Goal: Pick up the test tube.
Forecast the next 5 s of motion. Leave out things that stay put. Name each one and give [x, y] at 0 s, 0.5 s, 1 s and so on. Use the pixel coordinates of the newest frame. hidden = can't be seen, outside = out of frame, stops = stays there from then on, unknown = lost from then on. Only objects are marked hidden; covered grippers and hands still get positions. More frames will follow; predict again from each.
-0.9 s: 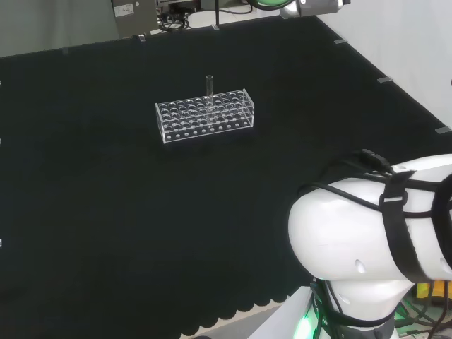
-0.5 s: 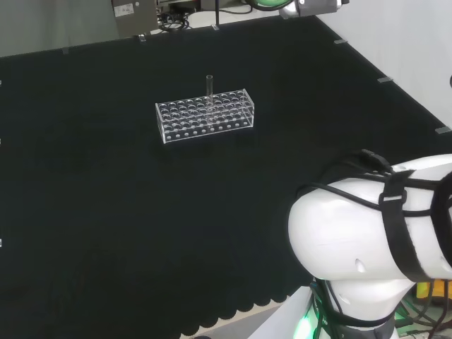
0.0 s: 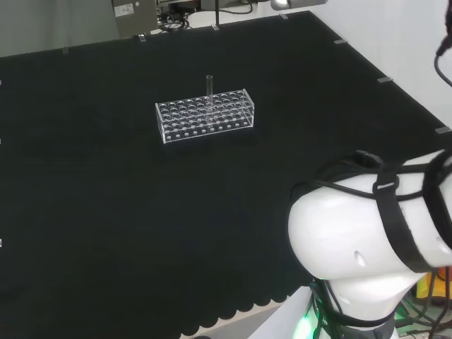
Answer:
robot's hand: outside outside [212, 5] [209, 38] [208, 65] [211, 83] [212, 91] [211, 92] [206, 90] [205, 89] [204, 78]

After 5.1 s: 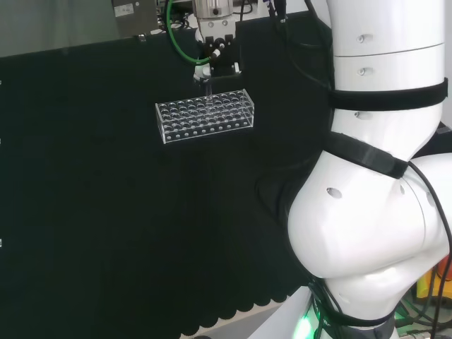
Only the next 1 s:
clear glass test tube: [209, 92] [209, 83] [213, 64]
robot's hand: [203, 76] [203, 69] [203, 50]

